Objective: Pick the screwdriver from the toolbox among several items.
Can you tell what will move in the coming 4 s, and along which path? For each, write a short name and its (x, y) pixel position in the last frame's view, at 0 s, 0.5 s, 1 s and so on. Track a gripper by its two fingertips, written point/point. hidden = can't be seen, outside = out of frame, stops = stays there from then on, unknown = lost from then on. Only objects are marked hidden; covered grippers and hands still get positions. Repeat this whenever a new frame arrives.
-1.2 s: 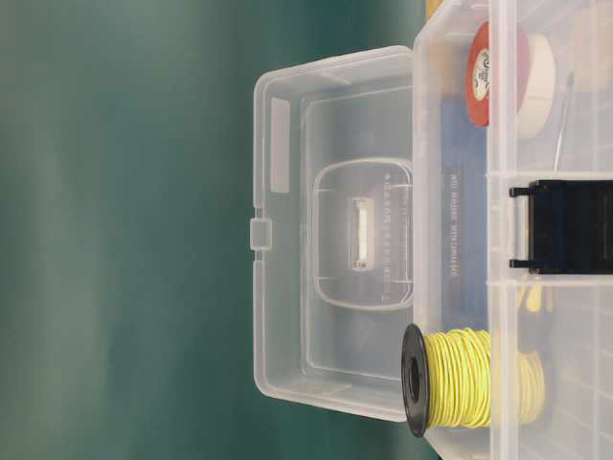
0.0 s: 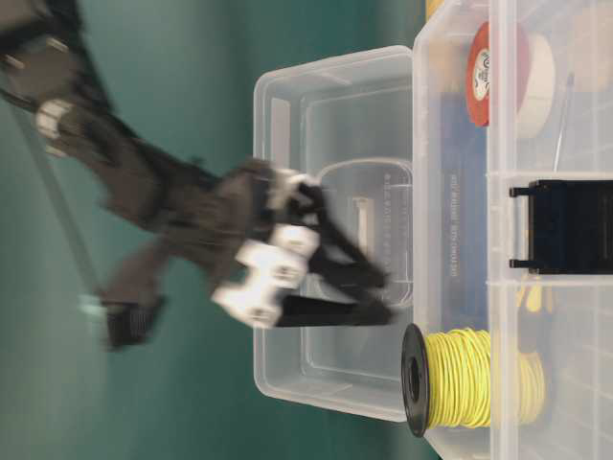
yellow and black screwdriver: (543, 255) (543, 255) (510, 248) (343, 234) (286, 254) hidden hidden hidden hidden
black robot gripper: (385, 281)/(392, 315) (538, 275)/(542, 303) (518, 265)/(517, 284) (357, 249)/(351, 268) (305, 273)/(294, 295) outside outside outside (238, 27)/(232, 39)

